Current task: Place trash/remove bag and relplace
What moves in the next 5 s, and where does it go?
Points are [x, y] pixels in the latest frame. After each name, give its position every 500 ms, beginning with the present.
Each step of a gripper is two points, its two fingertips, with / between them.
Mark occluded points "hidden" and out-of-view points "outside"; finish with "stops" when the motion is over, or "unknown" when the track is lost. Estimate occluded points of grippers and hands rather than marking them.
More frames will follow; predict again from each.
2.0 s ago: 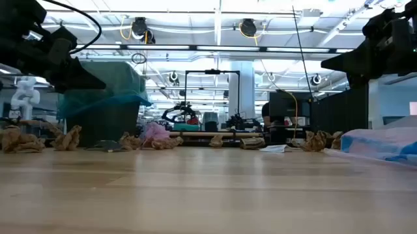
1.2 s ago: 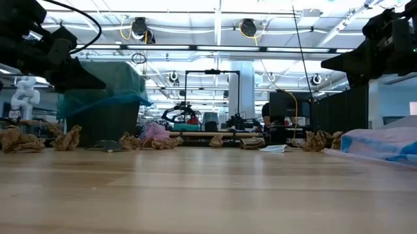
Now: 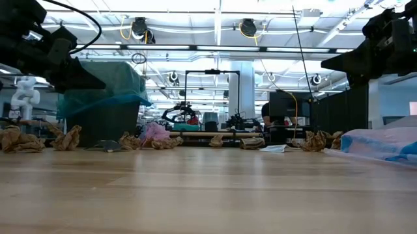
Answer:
crumpled brown paper: [66, 139] [66, 139] [66, 139] [66, 139] [66, 139] [66, 139] [66, 139] [66, 139] [81, 133] [112, 90] [122, 48]
robot's left gripper: [105, 88]/[105, 88] [105, 88]/[105, 88] [107, 84]/[107, 84] [115, 50]/[115, 50] [131, 65]/[131, 65] [72, 111]/[72, 111] [73, 119]/[73, 120] [64, 126]/[66, 135] [72, 144]/[72, 146] [128, 82]/[128, 83] [116, 47]/[116, 47]

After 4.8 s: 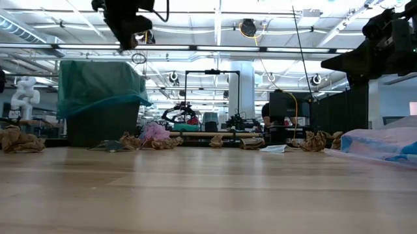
crumpled brown paper: [128, 44] [112, 55] hidden hidden hidden hidden hidden hidden hidden hidden hidden
crumpled brown paper: [20, 140] [20, 140] [20, 140] [20, 140] [20, 140] [20, 140] [20, 140] [20, 140] [20, 140] [25, 139] [50, 134]
robot's left gripper: [126, 46]/[126, 46] [112, 54]/[113, 55] [118, 58]/[121, 64] [114, 61]/[116, 66] [112, 57]/[114, 63] [114, 50]/[117, 57] [113, 46]/[116, 53] [113, 45]/[115, 52] [121, 48]/[121, 48] [45, 102]/[45, 102] [20, 124]/[20, 131]

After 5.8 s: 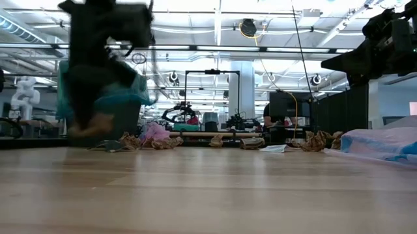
crumpled brown paper: [91, 126] [113, 85] [132, 51] hidden hidden hidden hidden hidden hidden hidden hidden
crumpled pink plastic: [154, 134] [154, 134] [154, 134] [154, 134] [154, 134] [154, 134] [154, 134] [154, 134] [154, 137] [173, 83] [141, 52]
robot's left gripper: [88, 123]/[88, 123] [150, 46]/[150, 46] [124, 58]/[124, 58] [114, 66]/[119, 69] [137, 55]/[142, 55] [155, 84]/[157, 86] [160, 112]/[161, 115] [154, 130]/[156, 135] [154, 140]/[154, 141] [171, 79]/[172, 79] [131, 43]/[131, 43]

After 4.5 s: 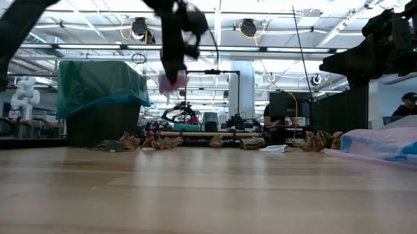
crumpled pink plastic: [173, 83] [141, 52] hidden hidden hidden hidden hidden hidden hidden hidden hidden
crumpled brown paper: [167, 143] [167, 143] [167, 143] [167, 143] [167, 143] [167, 143] [167, 143] [166, 143] [165, 119] [147, 69] [119, 46]
robot's left gripper: [171, 79]/[172, 79] [131, 43]/[131, 43] [112, 79]/[113, 79] [111, 82]/[114, 84] [130, 57]/[135, 59] [157, 75]/[158, 74] [169, 122]/[171, 124] [165, 145]/[167, 148] [169, 126]/[169, 126] [148, 53]/[148, 53] [109, 59]/[110, 61]
robot's right gripper: [323, 68]/[320, 73] [323, 67]/[320, 73] [323, 67]/[320, 73] [323, 63]/[320, 70] [323, 57]/[320, 64] [323, 61]/[320, 67] [323, 66]/[320, 73] [323, 67]/[320, 73] [323, 67]/[320, 73] [323, 67]/[320, 73] [323, 62]/[320, 68]

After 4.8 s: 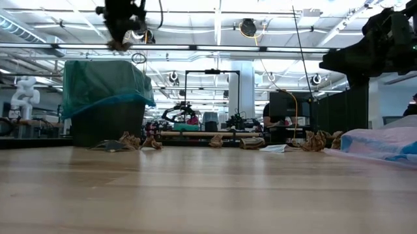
crumpled brown paper: [130, 141] [130, 141] [130, 141] [130, 141] [130, 141] [130, 141] [130, 141] [130, 141] [139, 122] [149, 103] [156, 88]
small brown paper wad: [150, 143] [150, 143] [150, 143] [150, 143] [150, 143] [150, 143] [150, 143] [150, 143] [154, 143] [158, 144] [162, 144]
robot's left gripper: [117, 47]/[117, 47] [107, 67]/[109, 73] [120, 48]/[123, 54] [134, 68]/[133, 66] [134, 97]/[135, 101] [148, 79]/[150, 82] [148, 96]/[150, 99] [143, 116]/[142, 125] [125, 130]/[123, 139] [137, 141]/[136, 142] [155, 64]/[155, 64]

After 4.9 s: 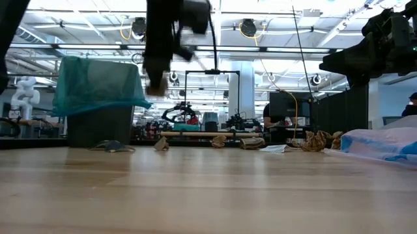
grey face mask: [111, 146] [111, 146] [111, 146] [111, 146] [111, 146] [111, 146] [111, 146] [111, 146] [111, 146] [116, 146] [127, 142]
robot's left gripper: [155, 84]/[155, 84] [130, 42]/[130, 42] [116, 55]/[118, 59] [125, 50]/[128, 55] [138, 58]/[138, 58] [126, 108]/[126, 108] [122, 114]/[118, 113] [123, 110]/[118, 114] [109, 136]/[104, 143] [115, 138]/[111, 147] [120, 143]/[120, 144]

